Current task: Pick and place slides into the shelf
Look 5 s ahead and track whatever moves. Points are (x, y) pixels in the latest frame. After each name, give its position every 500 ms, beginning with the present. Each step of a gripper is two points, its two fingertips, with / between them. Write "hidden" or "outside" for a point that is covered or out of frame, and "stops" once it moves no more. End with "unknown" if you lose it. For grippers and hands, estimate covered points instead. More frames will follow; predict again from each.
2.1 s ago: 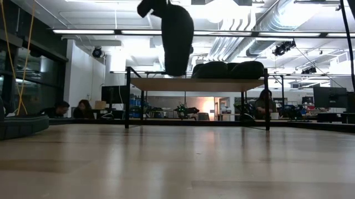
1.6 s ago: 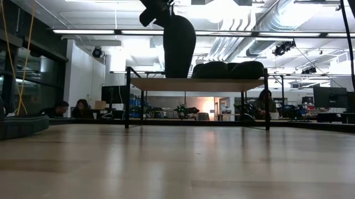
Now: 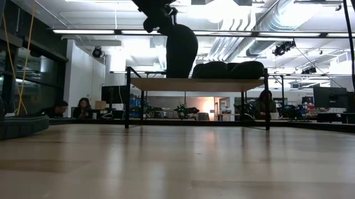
black slide sandal: (181, 54) (180, 63) (179, 69) (177, 70) (168, 72) (168, 72) (168, 72) (168, 72) (177, 71) stops
robot's left gripper: (183, 38)/(182, 39) (180, 52)/(178, 53) (179, 55)/(176, 58) (177, 56)/(174, 59) (183, 48)/(180, 52) (170, 40)/(170, 42) (156, 50)/(154, 54) (156, 59)/(153, 63) (163, 59)/(160, 63) (167, 57)/(165, 63) (169, 55)/(168, 61)

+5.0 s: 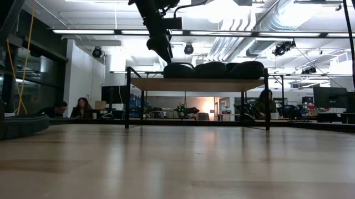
robot's left gripper: (169, 55)/(168, 61) (168, 55)/(167, 61) (156, 39)/(157, 45) (137, 28)/(137, 32) outside outside outside (59, 8)/outside (33, 47)/(6, 15) (5, 80)/outside outside

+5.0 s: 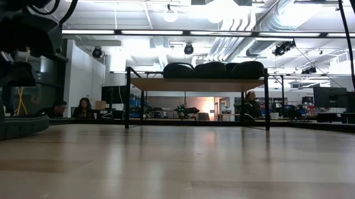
black slide sandal: (18, 124) (18, 124) (13, 125) (8, 123) (4, 116) (1, 107) (4, 84) (23, 38) (79, 7) hidden hidden

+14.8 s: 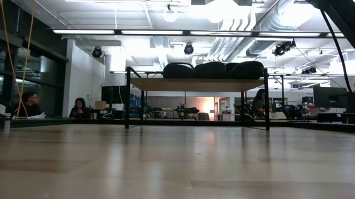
black slide sandal: hidden hidden hidden (140, 1) (145, 4) (148, 8) (141, 13) (138, 20) (149, 34) (152, 42) (155, 50)
robot's left gripper: outside outside outside outside outside outside outside outside (154, 15)/(154, 15) (154, 22)/(154, 23) (159, 32)/(159, 32)

